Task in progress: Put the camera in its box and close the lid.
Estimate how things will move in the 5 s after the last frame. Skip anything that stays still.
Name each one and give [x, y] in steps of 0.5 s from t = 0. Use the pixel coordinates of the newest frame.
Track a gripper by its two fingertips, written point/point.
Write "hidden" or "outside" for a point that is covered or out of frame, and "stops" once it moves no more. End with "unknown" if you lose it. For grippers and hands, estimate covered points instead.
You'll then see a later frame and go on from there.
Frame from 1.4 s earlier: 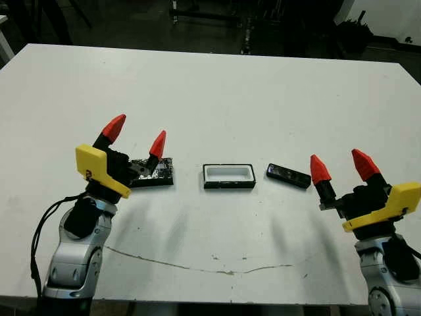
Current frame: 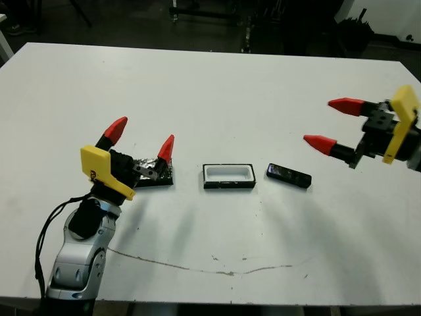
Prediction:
small black camera: [289, 176] [289, 176] [289, 176] [289, 176] [289, 176] [289, 176] [289, 175] [282, 159] [272, 140] [252, 147] [231, 153]
right gripper: [303, 137]/[328, 103] [294, 155]/[311, 121] [285, 173]/[294, 138] [279, 184]/[285, 150] [276, 189]/[281, 156] [278, 184]/[283, 162] [280, 179]/[283, 166] [273, 164]/[276, 151] [264, 145]/[268, 132] [243, 152]/[246, 138] [223, 159]/[225, 144]

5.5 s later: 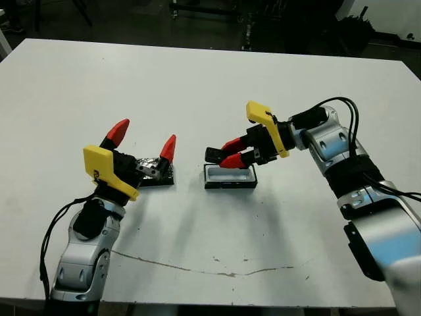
small black camera: [227, 159] [228, 166] [228, 169] [231, 169] [234, 170] [233, 171] [231, 172] stops
left gripper: [128, 119]/[175, 135] [128, 119]/[175, 135] [128, 120]/[175, 135] [129, 120]/[175, 135] [129, 120]/[175, 135] [128, 115]/[173, 135] [128, 111]/[172, 135] [127, 107]/[170, 134] [135, 112]/[157, 148] [142, 121]/[148, 162] [148, 136]/[148, 177]
right gripper: [220, 165]/[221, 149] [220, 171]/[221, 157] [220, 174]/[222, 160] [224, 174]/[225, 161] [228, 175]/[229, 161] [241, 165]/[249, 146] [254, 154]/[268, 131] [267, 144]/[288, 115] [297, 160]/[312, 147] [316, 169]/[324, 166] [316, 169]/[321, 166]

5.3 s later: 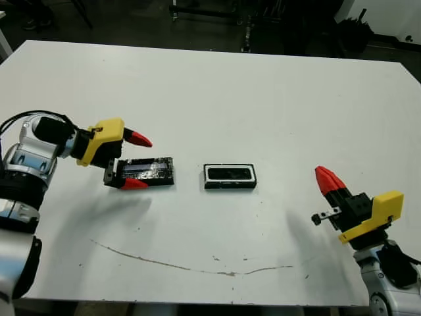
glossy black box lid: [145, 172] [145, 172] [145, 172] [145, 171] [146, 169] [147, 167] [166, 163] [185, 159] [202, 157] [207, 163] [212, 166]
left gripper: [152, 145]/[147, 186] [150, 148]/[145, 188] [144, 153]/[141, 190] [143, 153]/[142, 186] [142, 154]/[143, 182] [141, 155]/[144, 178] [159, 153]/[164, 174] [176, 150]/[184, 170] [192, 150]/[201, 169] [198, 154]/[206, 174] [203, 156]/[210, 178]

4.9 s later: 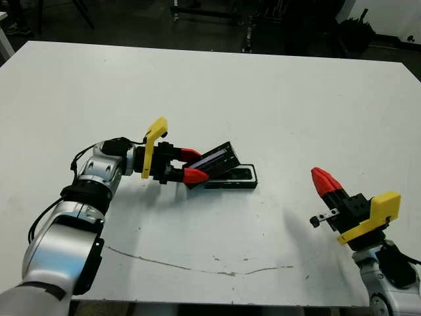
glossy black box lid: [211, 165] [216, 168] [220, 170] [225, 172] [233, 174] [237, 174] [235, 175] [232, 175] stops
left gripper: [202, 156]/[209, 177] [208, 157]/[213, 180] [212, 159]/[218, 182] [218, 160]/[223, 183] [225, 161]/[230, 184] [231, 162]/[236, 186] [231, 162]/[238, 189] [231, 162]/[241, 192] [228, 156]/[241, 184] [218, 139]/[237, 162] [209, 123]/[234, 139]

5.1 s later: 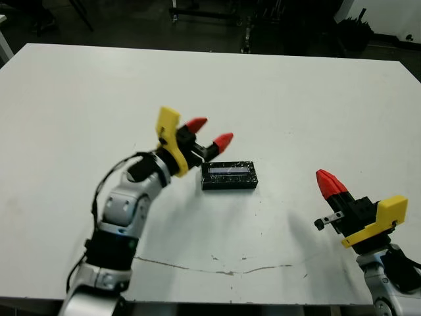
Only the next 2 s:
left gripper: [207, 119]/[233, 134] [225, 143]/[237, 151] [235, 158]/[238, 161] [215, 139]/[218, 141] [188, 111]/[191, 113]

